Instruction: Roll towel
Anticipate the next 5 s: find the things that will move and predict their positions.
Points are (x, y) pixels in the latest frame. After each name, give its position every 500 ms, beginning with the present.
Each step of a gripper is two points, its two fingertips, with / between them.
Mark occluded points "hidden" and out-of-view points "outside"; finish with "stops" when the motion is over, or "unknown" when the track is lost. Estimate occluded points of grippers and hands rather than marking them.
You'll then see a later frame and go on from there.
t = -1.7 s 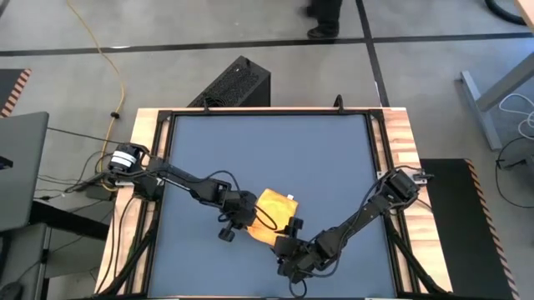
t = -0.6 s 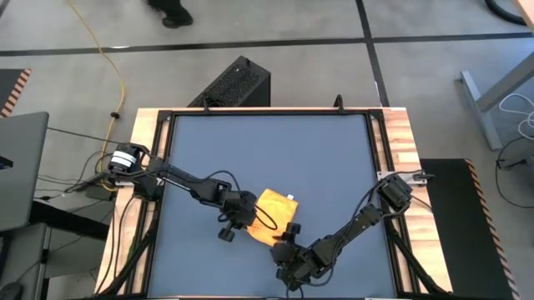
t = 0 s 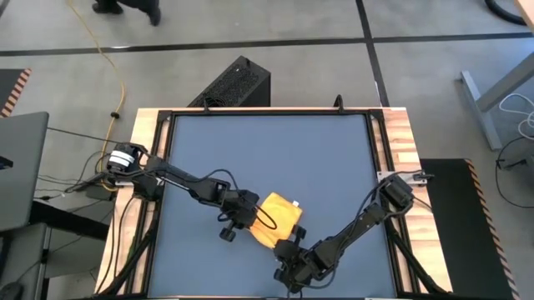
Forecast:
robot's left gripper: (253, 227)/(253, 228) (251, 231)/(251, 232) (255, 220)/(252, 225) (257, 228)/(254, 234) (266, 232)/(266, 233) (264, 229)/(264, 230) (262, 222)/(262, 222) stops
robot's right gripper: (274, 249)/(275, 248) (279, 255)/(280, 254) (283, 251)/(283, 250) (282, 245)/(283, 244) (282, 244)/(283, 244) (281, 244)/(283, 243) (280, 243)/(285, 240) (281, 242)/(290, 235) (277, 239)/(286, 230) (275, 244)/(282, 234) (279, 238)/(286, 230)

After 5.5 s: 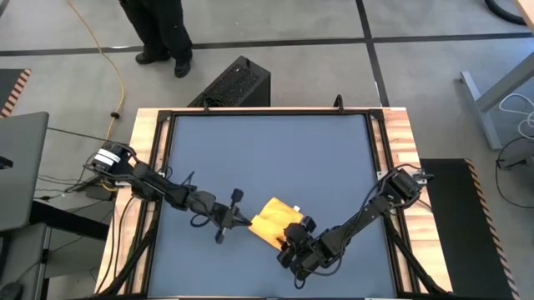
robot's left gripper: (253, 224)/(252, 224) (258, 225)/(254, 232) (262, 224)/(257, 232) (263, 222)/(257, 229) (262, 221)/(260, 224) (264, 222)/(264, 223) (267, 218)/(263, 224) (266, 221)/(265, 221) (251, 238)/(251, 239) (250, 238)/(248, 240) (250, 233)/(245, 238)
robot's right gripper: (277, 238)/(284, 229) (275, 238)/(282, 229) (277, 238)/(283, 229) (275, 242)/(281, 232) (271, 251)/(276, 239) (277, 246)/(281, 235) (283, 247)/(286, 239) (286, 244)/(287, 243) (282, 254)/(283, 253) stops

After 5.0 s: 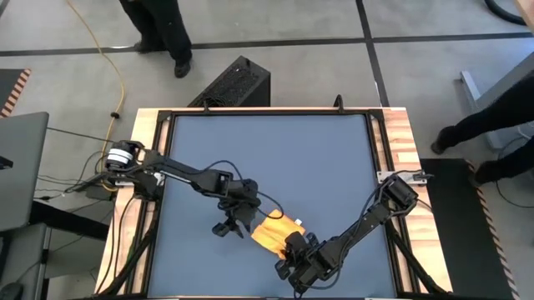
orange towel: (278, 235) (284, 233) (291, 232) (294, 232) (296, 232) stops
robot's left gripper: (250, 233)/(245, 238) (243, 231)/(239, 235) (254, 235)/(251, 238) (280, 236)/(278, 238) (285, 231)/(283, 234) (288, 228)/(286, 231) stops
robot's right gripper: (284, 252)/(285, 252) (282, 253)/(283, 252) (291, 247)/(292, 246) (291, 246)/(292, 246) (291, 246)/(293, 246) (292, 245)/(294, 245) (294, 246)/(295, 245) (295, 250)/(299, 248) (302, 250)/(307, 248) (305, 242)/(309, 239) (309, 242)/(314, 239)

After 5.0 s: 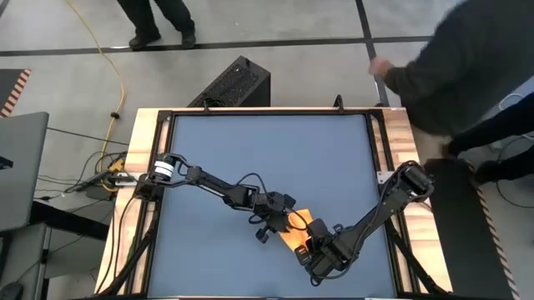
orange towel: (298, 232) (292, 230) (283, 227) (281, 226) (282, 228) stops
robot's left gripper: (291, 227)/(289, 230) (285, 231)/(284, 233) (272, 229)/(272, 230) (270, 228)/(270, 228) (270, 228)/(270, 228) (270, 230)/(270, 230) (262, 228)/(257, 233) (262, 227)/(254, 232) (263, 231)/(255, 236) (271, 227)/(263, 231) (270, 225)/(262, 229)
robot's right gripper: (309, 242)/(314, 239) (306, 230)/(309, 227) (291, 224)/(294, 220) (283, 233)/(286, 228) (279, 242)/(281, 238) (284, 255)/(286, 251) stops

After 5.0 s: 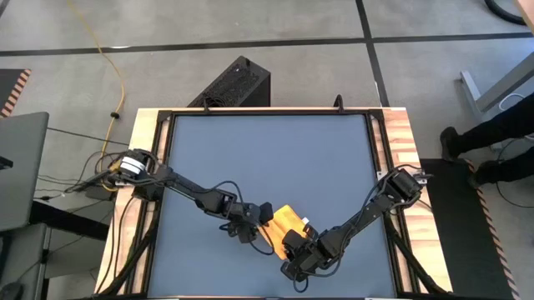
orange towel: (284, 232) (284, 232) (285, 231) (285, 231) (285, 230) (281, 232) (272, 242) (270, 248) (275, 249) stops
robot's left gripper: (270, 225)/(262, 229) (271, 225)/(264, 228) (269, 225)/(268, 225) (268, 225)/(268, 225) (267, 225)/(267, 225) (264, 228)/(264, 228) (245, 242)/(245, 242) (243, 242)/(241, 243) (239, 234)/(234, 238) (249, 264)/(249, 265) (272, 254)/(272, 254)
robot's right gripper: (286, 255)/(288, 252) (287, 255)/(289, 252) (281, 261)/(283, 255) (279, 264)/(283, 249) (281, 264)/(284, 251) (289, 256)/(289, 255) (280, 269)/(281, 269) (285, 266)/(285, 266) stops

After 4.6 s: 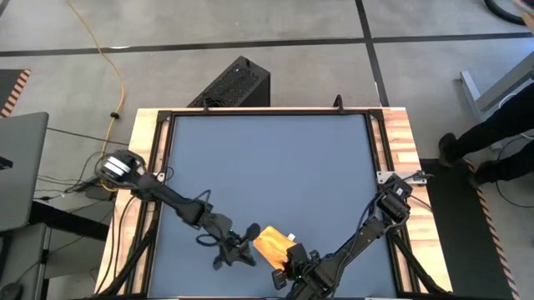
robot's left gripper: (255, 265)/(255, 265) (273, 251)/(273, 251) (270, 248)/(270, 248) (267, 241)/(267, 241) (268, 240)/(268, 240) (270, 237)/(270, 237) (270, 236)/(270, 236) (268, 236)/(268, 236) (264, 231)/(264, 231) (259, 230)/(259, 230) (249, 244)/(249, 244)
robot's right gripper: (286, 263)/(287, 262) (285, 263)/(286, 263) (285, 263)/(286, 262) (286, 258)/(289, 258) (284, 259)/(294, 256) (291, 263)/(300, 255) (282, 268)/(286, 256) (288, 263)/(291, 252) (288, 256)/(288, 254) (285, 259)/(286, 257) (282, 262)/(283, 261)

